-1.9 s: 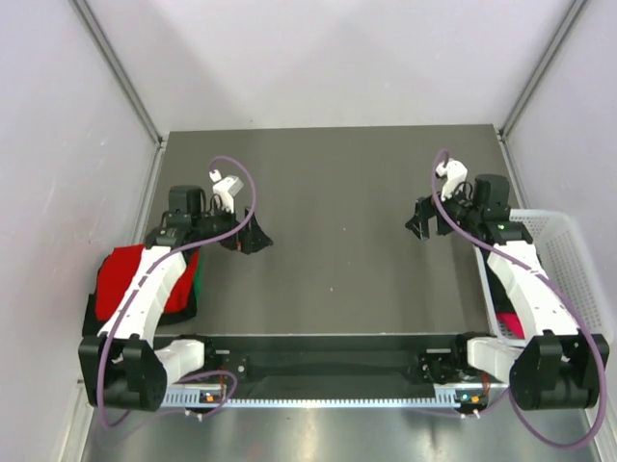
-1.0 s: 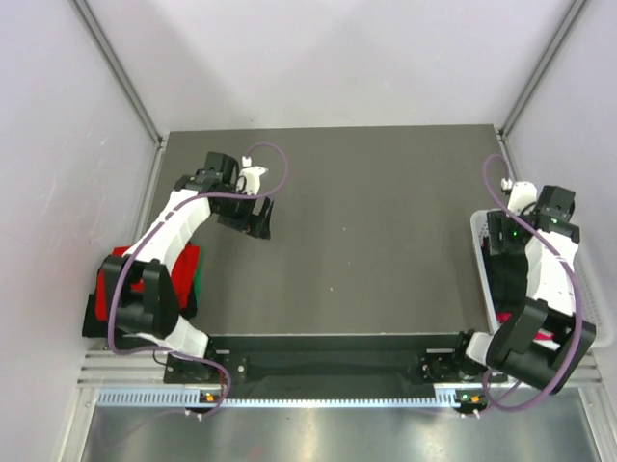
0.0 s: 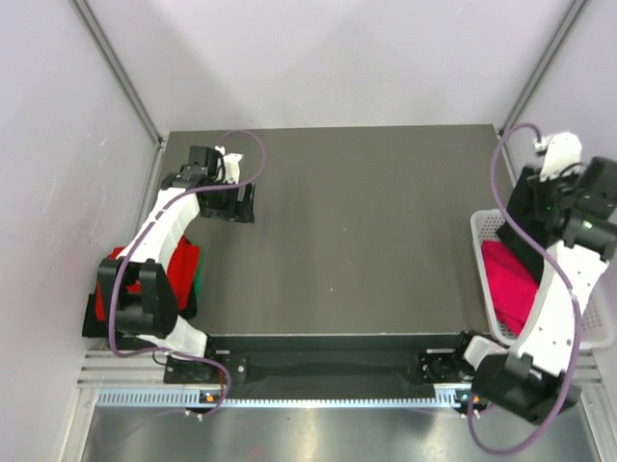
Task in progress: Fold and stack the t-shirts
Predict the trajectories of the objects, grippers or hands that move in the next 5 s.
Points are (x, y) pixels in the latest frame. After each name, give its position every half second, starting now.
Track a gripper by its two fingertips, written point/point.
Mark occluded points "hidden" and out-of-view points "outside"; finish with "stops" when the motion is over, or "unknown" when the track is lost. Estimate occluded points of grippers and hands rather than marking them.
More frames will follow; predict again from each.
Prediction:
black t-shirt: (528, 224) (440, 186) (376, 244) (379, 244) (380, 244) (380, 244) (380, 240) (380, 240) (380, 240) (374, 220) (371, 216)
robot's left gripper: (227, 218)/(253, 221) (225, 212)/(250, 216) (224, 214)/(248, 219) (225, 220)/(247, 224) (224, 225)/(246, 229) (223, 225)/(245, 229) (222, 226)/(244, 230) (235, 220)/(255, 222) (234, 223)/(254, 225) (245, 218)/(263, 219) (306, 201)/(321, 204)
robot's right gripper: (544, 195)/(544, 195) (466, 136)/(468, 134) (411, 184)/(418, 175) (364, 262)/(366, 253) (350, 251)/(352, 238) (357, 253)/(357, 253) (350, 196)/(350, 196) (362, 219)/(363, 204) (360, 247)/(359, 229) (363, 224)/(363, 224) (403, 223)/(403, 223)

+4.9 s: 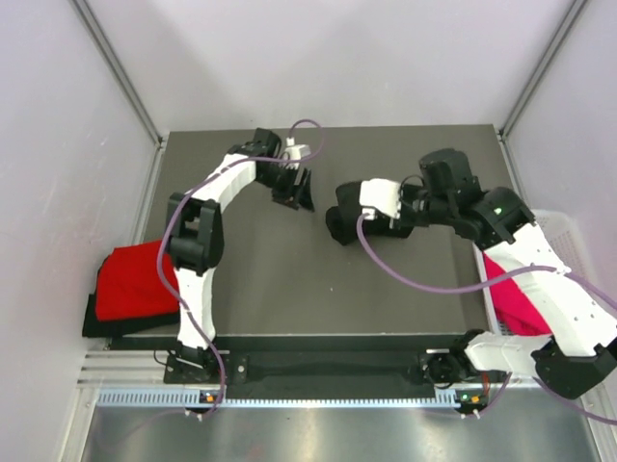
black t-shirt: (370, 211) (372, 239) (372, 240) (373, 240) (377, 239) (377, 239) (377, 239) (377, 229) (368, 230) (350, 246) (351, 246)
robot's left gripper: (299, 208)/(314, 210) (329, 215)/(343, 221) (333, 226)/(341, 231) (331, 223)/(331, 223) (311, 199)/(321, 208) (335, 247)/(344, 257) (346, 253)/(352, 260) (337, 240)/(337, 240) (264, 159)/(264, 159) (246, 210)/(263, 223) (325, 208)/(336, 219)
robot's right gripper: (397, 204)/(397, 204) (417, 247)/(417, 247) (421, 249)/(421, 249) (424, 247)/(424, 247) (429, 236)/(429, 236) (431, 236)/(431, 236) (430, 237)/(430, 237) (435, 224)/(435, 224) (450, 162)/(450, 162) (437, 230)/(437, 230) (431, 252)/(431, 252)

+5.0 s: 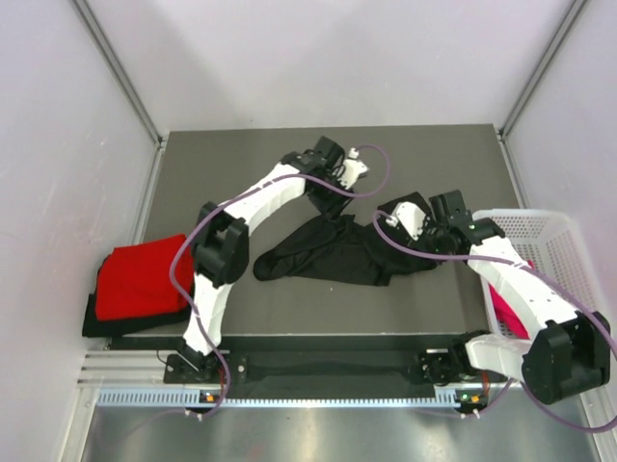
black t-shirt: (351, 245) (351, 245) (350, 245) (348, 244) (321, 226) (332, 235) (339, 241) (339, 241) (339, 241) (339, 241) (344, 206)
robot's left gripper: (325, 208)/(336, 219) (338, 210)/(349, 222) (346, 219)/(356, 231) (345, 224)/(345, 224) (266, 155)/(266, 155) (269, 209)/(269, 209) (270, 227)/(270, 227) (270, 227)/(270, 227) (270, 227)/(270, 227) (269, 227)/(269, 227) (264, 177)/(264, 177)
robot's right gripper: (431, 252)/(431, 252) (430, 258)/(430, 258) (429, 257)/(429, 257) (429, 256)/(429, 256) (429, 217)/(429, 217) (413, 230)/(418, 221) (392, 192)/(399, 188) (390, 197)/(397, 193) (389, 198)/(395, 195) (391, 197)/(391, 197) (429, 122)/(429, 122)

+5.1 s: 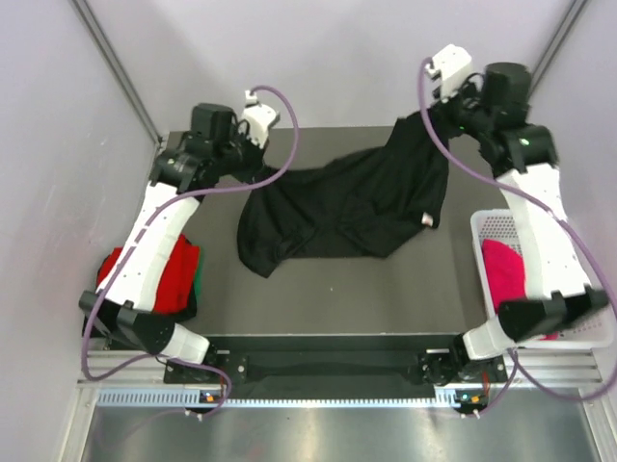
black t-shirt: (345, 200) (331, 194) (352, 216) (354, 256) (340, 290) (342, 243) (338, 234) (338, 237) (338, 240) (338, 242) (338, 246)
robot's left gripper: (262, 167)/(262, 167) (215, 138)/(215, 138) (159, 149)/(159, 149) (159, 146)/(159, 146) (248, 205)/(248, 205) (247, 168)/(247, 168) (245, 149)/(245, 149) (247, 156)/(247, 156) (245, 163)/(245, 163) (251, 166)/(251, 166) (246, 165)/(246, 165)
robot's right gripper: (439, 110)/(439, 110) (479, 125)/(479, 125) (563, 145)/(563, 145) (573, 124)/(573, 124) (445, 172)/(445, 172) (422, 128)/(422, 128) (417, 134)/(417, 134) (421, 137)/(421, 137) (418, 153)/(418, 153) (424, 154)/(424, 154) (428, 175)/(428, 175)

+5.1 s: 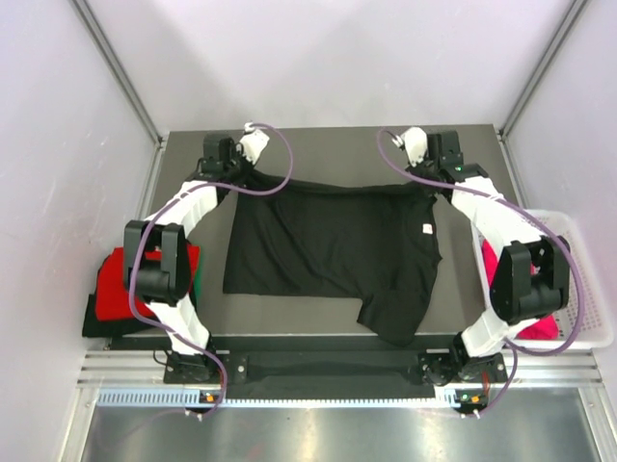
robot's left gripper: (246, 169)/(246, 169) (244, 191)/(244, 191) (232, 199)/(247, 206) (238, 200)/(249, 200) (242, 191)/(249, 189) (245, 192)/(250, 190) (241, 191)/(247, 189) (245, 192)/(245, 192) (239, 197)/(239, 197) (235, 193)/(235, 193) (228, 203)/(235, 201)
robot's right gripper: (428, 182)/(428, 182) (425, 211)/(425, 211) (424, 221)/(424, 221) (423, 222)/(423, 222) (422, 224)/(422, 224) (422, 224)/(422, 224) (422, 224)/(422, 224) (422, 224)/(422, 224) (422, 224)/(422, 224) (424, 228)/(424, 228) (424, 229)/(424, 229)

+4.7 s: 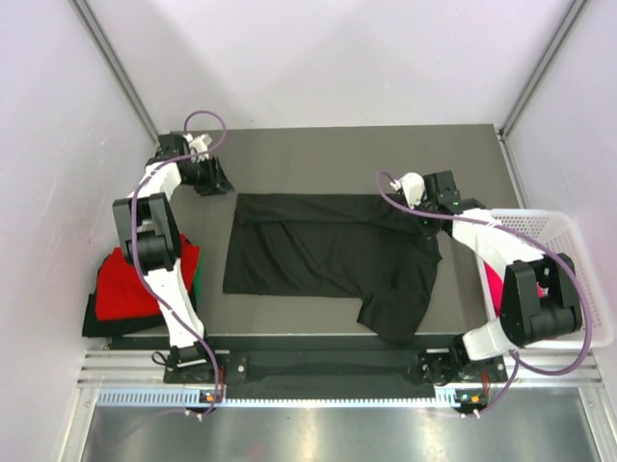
robot's left gripper: (227, 192)/(235, 190) (232, 219)/(240, 217) (240, 228)/(249, 227) (241, 224)/(248, 223) (243, 226)/(243, 226) (239, 228)/(239, 228) (231, 229)/(238, 229) (224, 192)/(239, 192) (228, 195)/(243, 194) (239, 194)/(239, 194) (239, 192)/(239, 192)
robot's right gripper: (424, 228)/(424, 228) (423, 230)/(423, 230) (423, 231)/(423, 231) (423, 232)/(423, 232) (422, 232)/(422, 232) (422, 233)/(422, 233) (417, 246)/(421, 242) (413, 216)/(419, 211) (429, 193)/(436, 190) (423, 196)/(424, 196) (427, 189)/(427, 189)

